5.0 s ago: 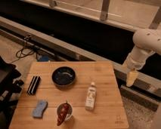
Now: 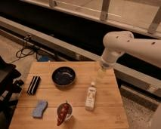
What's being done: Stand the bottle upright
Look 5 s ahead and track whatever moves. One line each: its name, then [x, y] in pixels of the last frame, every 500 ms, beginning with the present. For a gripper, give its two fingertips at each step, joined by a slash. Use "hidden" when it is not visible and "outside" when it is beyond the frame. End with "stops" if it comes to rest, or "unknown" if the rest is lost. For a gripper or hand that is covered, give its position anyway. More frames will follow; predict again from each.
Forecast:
robot's right gripper: [98, 82]/[102, 66] [96, 82]/[101, 67] [95, 83]/[99, 67] [91, 79]/[99, 66] [90, 76]/[105, 71] [89, 76]/[105, 72] [88, 76]/[104, 73] [87, 77]/[103, 73] [88, 77]/[104, 75] [88, 80]/[103, 81] [88, 82]/[101, 84]

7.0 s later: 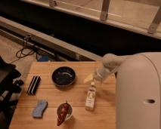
small plastic bottle with white label: [91, 97] [90, 96] [90, 95] [90, 95] [89, 94] [89, 93] [88, 92] [87, 90] [85, 87] [84, 84] [82, 81]
robot's right gripper: [85, 83]/[99, 85] [85, 85]/[99, 86] [85, 88]/[99, 90] [85, 89]/[97, 90] [86, 89]/[96, 90] [87, 87]/[94, 87] [86, 84]/[93, 84] [87, 80]/[89, 80] [85, 76]/[87, 76] [82, 74]/[84, 73] [79, 72]/[81, 71]

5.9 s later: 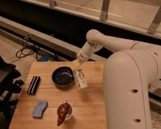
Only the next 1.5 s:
small plastic bottle with white label: [80, 77] [78, 74] [77, 72] [76, 69]
robot's right gripper: [74, 69]/[75, 69] [72, 68]/[73, 67] [71, 67]/[72, 66] [70, 64]/[71, 63]

